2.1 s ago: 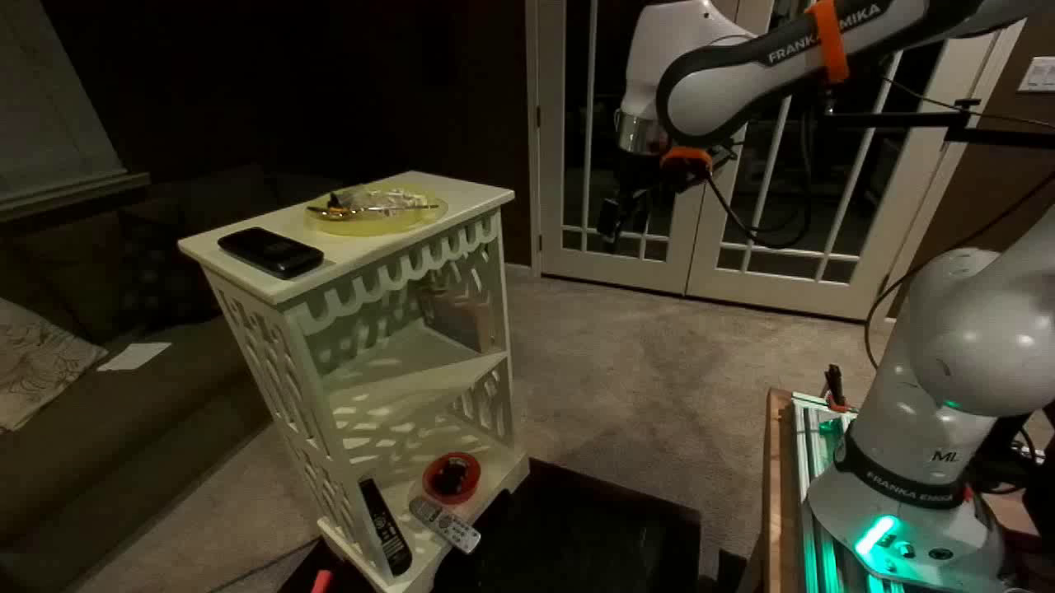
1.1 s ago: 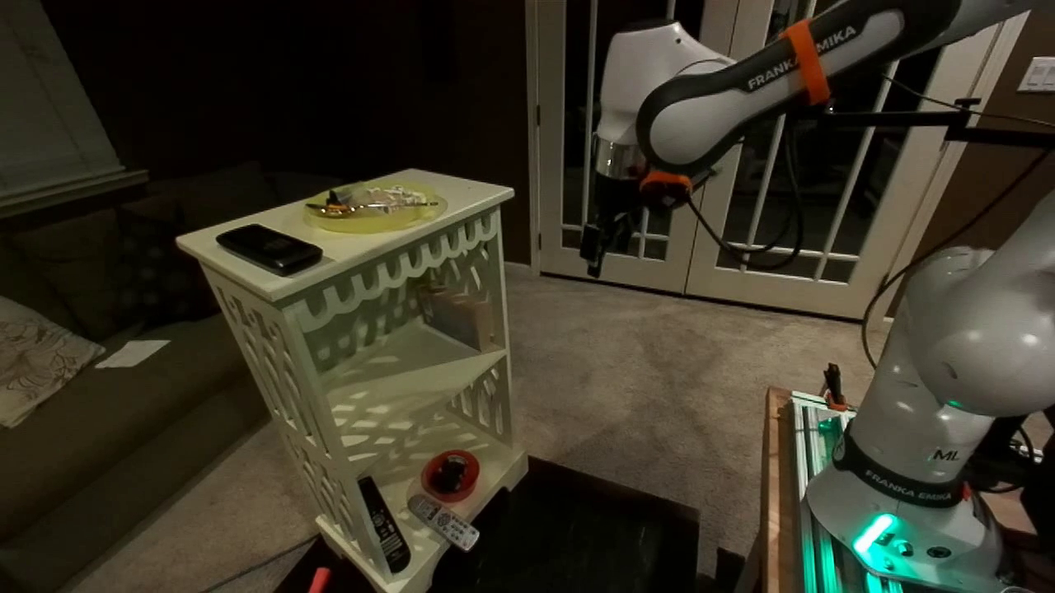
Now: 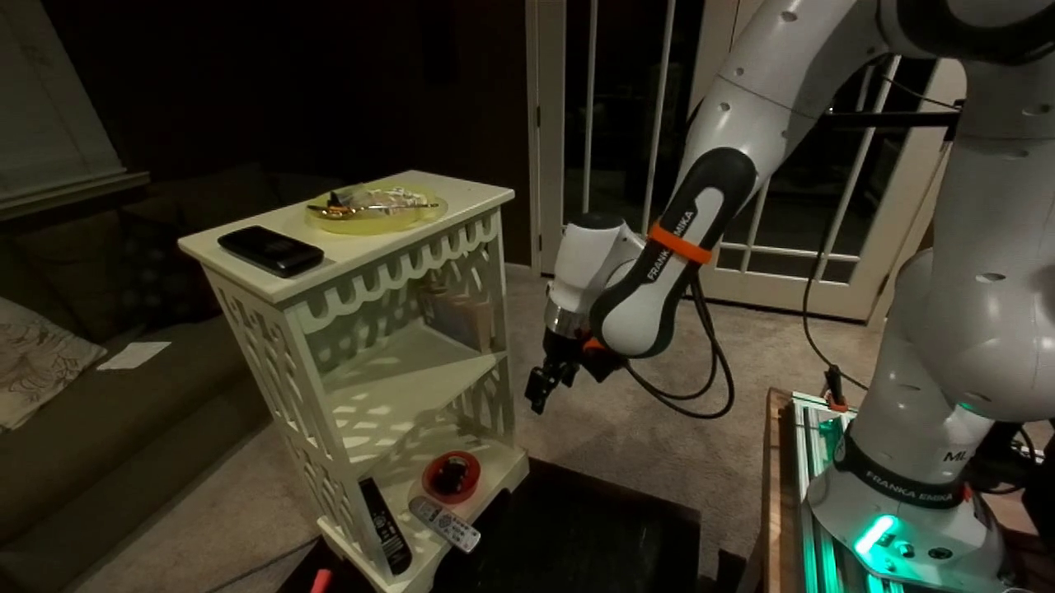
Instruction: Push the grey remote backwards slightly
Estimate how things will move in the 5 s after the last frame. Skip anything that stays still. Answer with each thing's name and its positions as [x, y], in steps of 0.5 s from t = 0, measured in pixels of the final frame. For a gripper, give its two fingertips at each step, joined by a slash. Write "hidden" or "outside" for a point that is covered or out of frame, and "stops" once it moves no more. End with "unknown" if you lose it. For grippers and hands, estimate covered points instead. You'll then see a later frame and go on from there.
gripper: [565, 383]/[537, 406] [555, 391]/[534, 422] [542, 415]/[520, 449] [521, 472]/[495, 510] [500, 486]/[472, 523] [489, 490]/[463, 529] [491, 499]/[465, 537] [495, 516]/[468, 552] [495, 535]/[478, 558] [488, 549]/[485, 553] [475, 545]/[475, 545]

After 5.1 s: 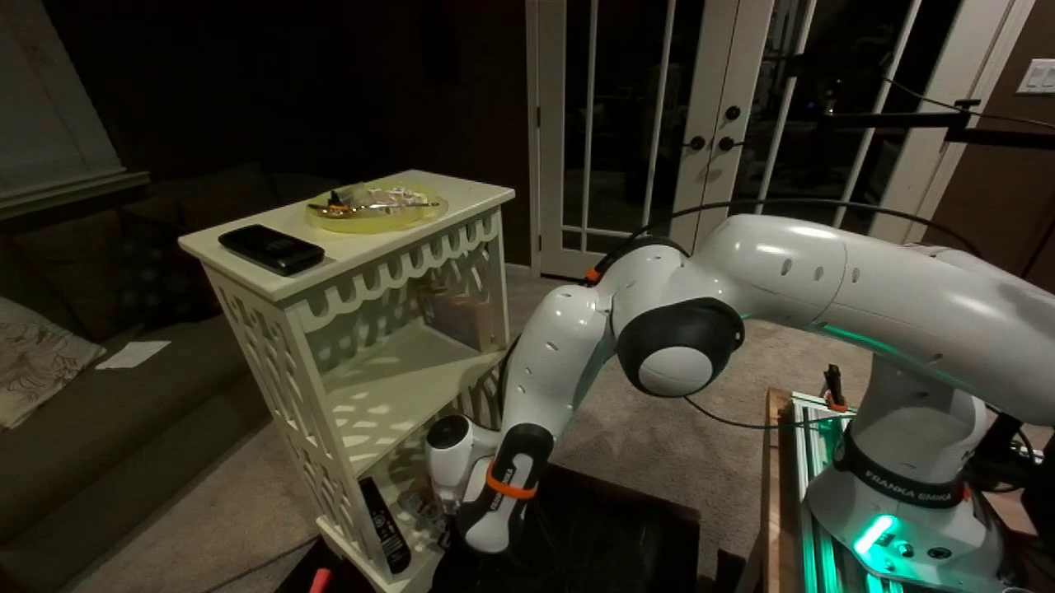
grey remote: [438, 521] [432, 517] [427, 514] [425, 512] [425, 512] [425, 512] [425, 512] [425, 512] [425, 512] [423, 510] [415, 505]
gripper: [470, 540]/[470, 540] [459, 533]/[459, 534] [457, 536]/[456, 537] [455, 536]/[455, 536] [453, 529]/[453, 529] [459, 532]/[459, 532] [459, 526]/[459, 527] [458, 527]/[458, 527] [457, 527]/[457, 528] [455, 526]/[455, 526] [445, 523]/[445, 523]

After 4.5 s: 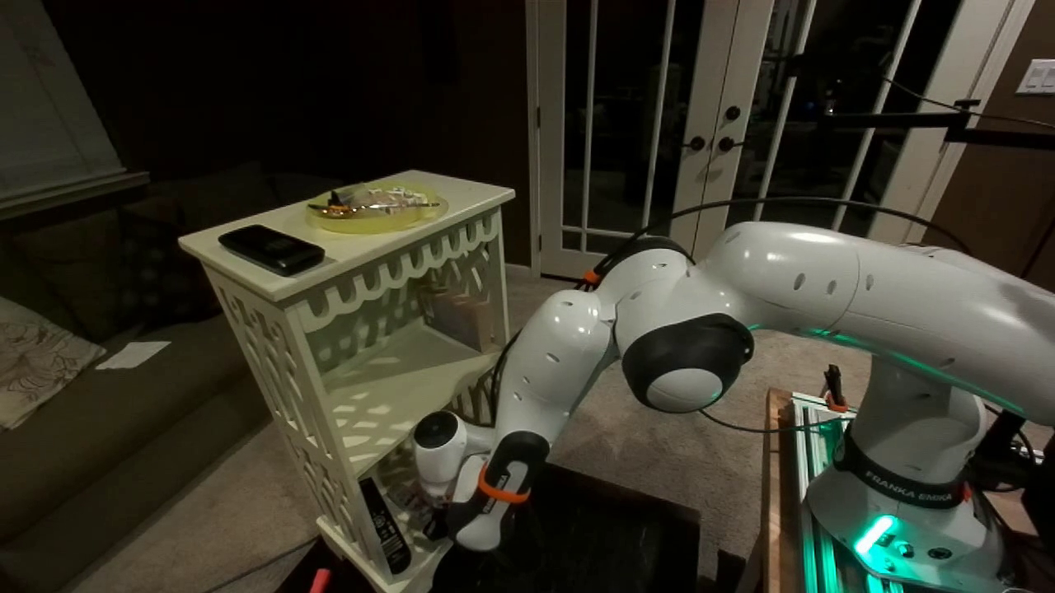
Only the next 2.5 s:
gripper: [455, 526]/[455, 526] [446, 524]/[446, 524] [442, 520]/[441, 520] [456, 537]/[456, 538] [492, 553]/[489, 558] [522, 545]/[503, 570]

